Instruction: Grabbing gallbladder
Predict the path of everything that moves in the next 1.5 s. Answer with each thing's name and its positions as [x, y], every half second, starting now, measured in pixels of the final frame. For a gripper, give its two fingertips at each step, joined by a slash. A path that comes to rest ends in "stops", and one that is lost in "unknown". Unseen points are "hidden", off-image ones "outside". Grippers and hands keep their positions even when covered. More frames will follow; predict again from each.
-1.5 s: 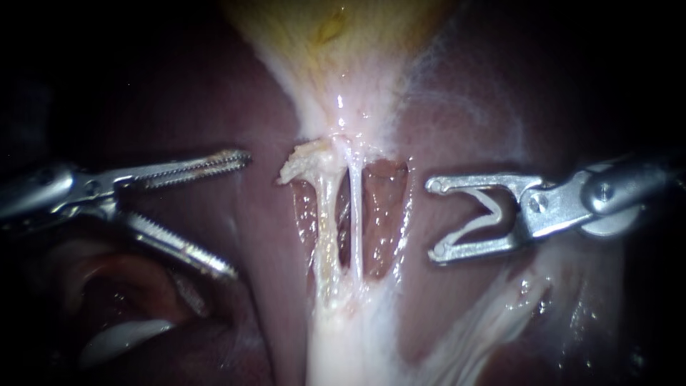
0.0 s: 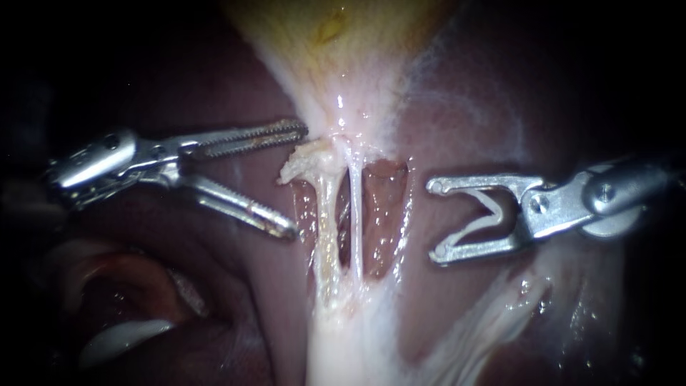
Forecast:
left gripper: [305, 130]/[297, 234] [318, 148]/[312, 196] [314, 154]/[311, 169] [288, 144]/[286, 157]

